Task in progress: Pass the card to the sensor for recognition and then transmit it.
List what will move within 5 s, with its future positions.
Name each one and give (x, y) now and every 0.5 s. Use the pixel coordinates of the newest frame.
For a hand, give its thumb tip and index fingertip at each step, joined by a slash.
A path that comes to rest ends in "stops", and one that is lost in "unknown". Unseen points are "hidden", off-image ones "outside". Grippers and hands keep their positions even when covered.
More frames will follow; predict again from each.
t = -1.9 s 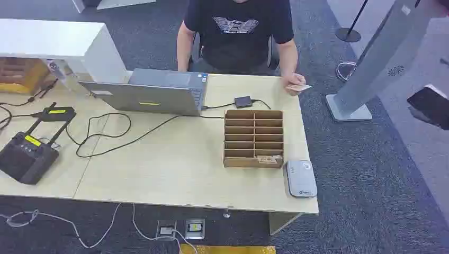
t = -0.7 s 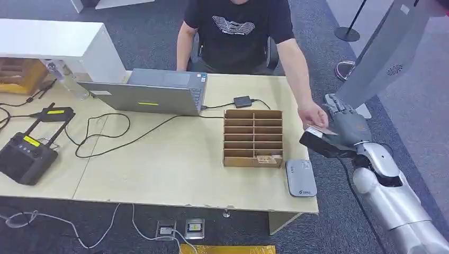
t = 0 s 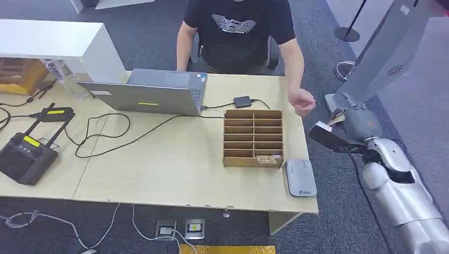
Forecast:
light printed card: (337, 119) (344, 131) (332, 162) (314, 167) (307, 170) (312, 165) (315, 165) (313, 168) (315, 163) (352, 115) (331, 102)
robot hand: (333, 126)/(331, 118) (343, 137)/(344, 126) (332, 167)/(333, 153) (313, 173)/(310, 162) (304, 175)/(299, 167) (308, 171)/(304, 163) (311, 170)/(307, 163) (309, 172)/(306, 165) (311, 168)/(308, 161) (345, 121)/(341, 112) (326, 108)/(320, 99)
human hand: (312, 102)/(314, 106) (287, 95)/(291, 98) (279, 98)/(287, 102) (277, 97)/(285, 102) (276, 97)/(284, 102) (276, 97)/(284, 102) (276, 97)/(284, 102) (276, 97)/(284, 102) (276, 97)/(283, 102) (276, 97)/(283, 102) (277, 88)/(286, 92)

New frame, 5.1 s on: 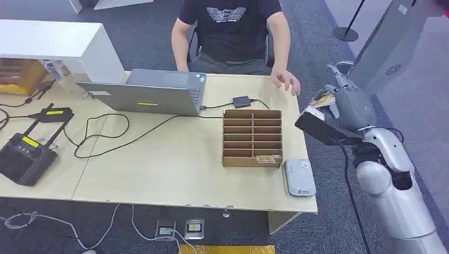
light printed card: (324, 101) (295, 101) (288, 101) (288, 102) (271, 80) (274, 101) (275, 102) (275, 100) stops
robot hand: (319, 107)/(314, 99) (293, 107)/(288, 99) (286, 109)/(284, 97) (287, 112)/(289, 92) (286, 124)/(288, 84) (304, 127)/(309, 97) (306, 160)/(315, 114) (287, 166)/(294, 123) (271, 174)/(275, 135) (264, 178)/(266, 141) (261, 177)/(264, 141)
human hand: (278, 86)/(287, 90) (271, 82)/(280, 91) (275, 92)/(280, 101) (279, 88)/(283, 100) (270, 76)/(275, 78) (273, 96)/(280, 100) (273, 97)/(282, 99) (274, 96)/(283, 101) (273, 96)/(280, 102) stops

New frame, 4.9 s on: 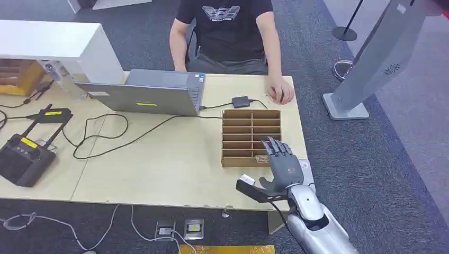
robot hand: (261, 178)/(263, 142) (263, 173)/(267, 137) (267, 168)/(271, 142) (267, 163)/(271, 149) (265, 163)/(269, 149) (261, 167)/(266, 149) (258, 170)/(264, 149) (254, 172)/(260, 145) (252, 171)/(256, 138) (249, 171)/(252, 132) (251, 179)/(251, 138)

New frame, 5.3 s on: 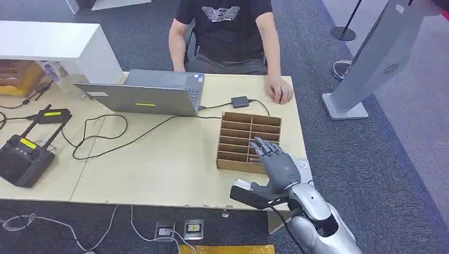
robot hand: (252, 184)/(250, 142) (253, 186)/(252, 147) (251, 184)/(251, 147) (255, 179)/(257, 142) (257, 172)/(262, 135) (257, 171)/(260, 133) (257, 173)/(259, 135) (257, 176)/(258, 138) (257, 177)/(260, 140) (260, 172)/(262, 145) (263, 167)/(265, 150)

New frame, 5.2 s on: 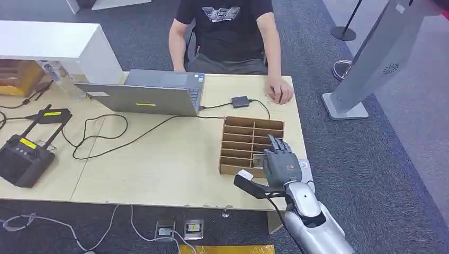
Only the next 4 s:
brown patterned card: (264, 160) (267, 157) (270, 147) (269, 144) (270, 115) (270, 92) (266, 88) (279, 95) (281, 86)
robot hand: (265, 165)/(266, 152) (268, 161)/(270, 147) (274, 151)/(275, 136) (273, 147)/(275, 133) (275, 119)/(275, 106) (276, 96)/(275, 82) (270, 93)/(270, 77) (276, 102)/(281, 83) (274, 94)/(298, 60)
human hand: (272, 97)/(278, 103) (272, 97)/(278, 103) (272, 97)/(278, 103) (272, 97)/(277, 102) (269, 83)/(274, 90) (266, 73)/(271, 82) (264, 78)/(268, 87) (274, 87)/(279, 96) (276, 83)/(283, 86)

